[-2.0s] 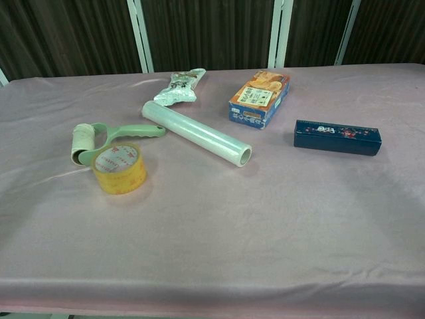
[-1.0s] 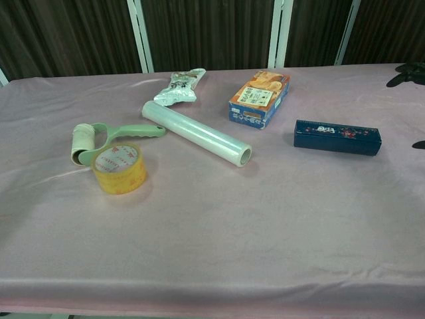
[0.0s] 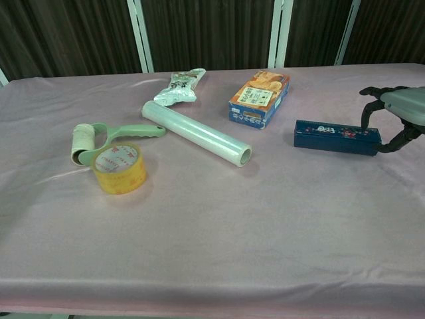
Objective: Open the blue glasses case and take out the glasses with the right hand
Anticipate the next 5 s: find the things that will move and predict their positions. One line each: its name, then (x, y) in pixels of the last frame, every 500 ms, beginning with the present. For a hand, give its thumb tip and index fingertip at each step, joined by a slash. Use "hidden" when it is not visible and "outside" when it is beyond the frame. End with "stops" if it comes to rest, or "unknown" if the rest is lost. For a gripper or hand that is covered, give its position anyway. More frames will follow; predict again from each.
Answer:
blue glasses case: (337, 138) (339, 137) (344, 133) (343, 136) (343, 136) (343, 136) (340, 137) (311, 146) (307, 171) (332, 192) (369, 204)
wire-framed glasses: hidden hidden (341, 136) (343, 136) (343, 136) (343, 136) (341, 137) (324, 150) (326, 169) (346, 183) (368, 185)
right robot hand: (372, 146)/(364, 130) (373, 141)/(367, 128) (380, 120)/(374, 116) (377, 100)/(370, 82) (353, 121)/(339, 97) (341, 135)/(324, 117) (329, 146)/(313, 133) (320, 171)/(305, 156) (352, 207)/(327, 186) (391, 223)/(368, 201) (419, 215)/(412, 192)

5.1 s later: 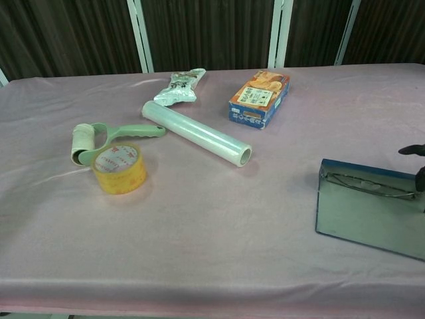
blue glasses case: (376, 207) (379, 191) (379, 191) (379, 191) (379, 191) (378, 189) (375, 183) (374, 178) (375, 175) (376, 174) (381, 169)
wire-framed glasses: (372, 185) (367, 174) (367, 174) (367, 174) (367, 174) (367, 170) (364, 160) (364, 154) (367, 154) (380, 175) (398, 211)
right robot hand: (424, 214)/(420, 191) (415, 164)/(396, 155) (402, 155)/(382, 142) (371, 161)/(355, 151) (362, 165)/(351, 159) (361, 161)/(353, 155) (360, 152)/(353, 145) (361, 145)/(355, 138) (364, 142)/(358, 135) (366, 142)/(360, 134) (371, 138)/(365, 130)

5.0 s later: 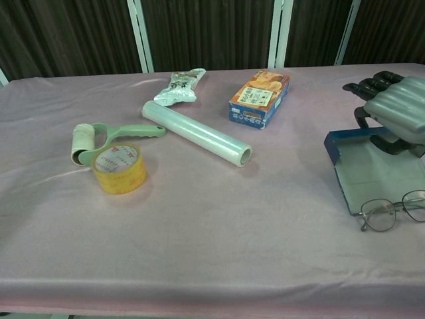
blue glasses case: (381, 169) (399, 148) (401, 150) stops
wire-framed glasses: (398, 211) (398, 213) (398, 213) (398, 213) (398, 213) (398, 213) (387, 208) (347, 202) (245, 204) (218, 210) (218, 210)
right robot hand: (371, 138)/(365, 130) (397, 126)/(390, 117) (399, 138)/(379, 104) (406, 177)/(385, 150) (407, 205)/(390, 188) (403, 210)/(396, 202) (388, 206)/(388, 202) (346, 200)/(349, 196) (244, 202)/(243, 192) (242, 203)/(216, 165) (301, 189)/(261, 124)

